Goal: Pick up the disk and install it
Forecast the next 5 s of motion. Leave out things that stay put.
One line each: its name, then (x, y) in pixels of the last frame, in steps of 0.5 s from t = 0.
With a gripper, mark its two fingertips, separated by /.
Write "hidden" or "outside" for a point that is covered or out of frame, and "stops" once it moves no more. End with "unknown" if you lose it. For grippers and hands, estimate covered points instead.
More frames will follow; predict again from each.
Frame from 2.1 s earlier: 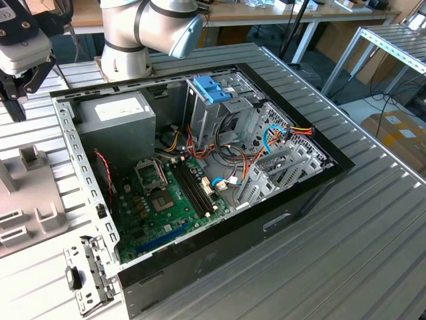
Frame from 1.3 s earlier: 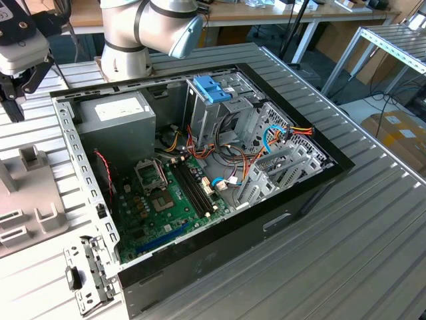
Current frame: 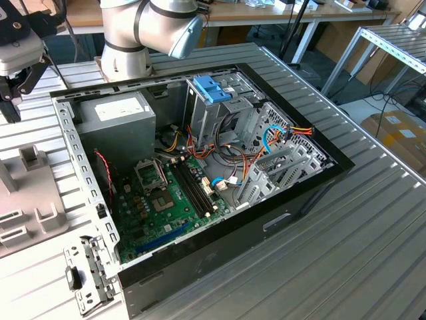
gripper: (21, 126)/(20, 126) (19, 127)/(19, 127) (18, 127)/(18, 127) (17, 127)/(17, 127) (16, 128)/(15, 128) (15, 128)/(14, 128) (13, 128)/(13, 128) (10, 129)/(10, 129) (8, 130)/(8, 130) (6, 130)/(5, 130) (4, 131)/(3, 131)

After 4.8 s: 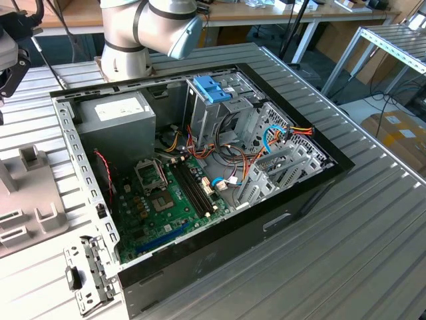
gripper: (4, 130)/(4, 130) (3, 131)/(3, 131) outside outside outside outside outside outside outside outside outside

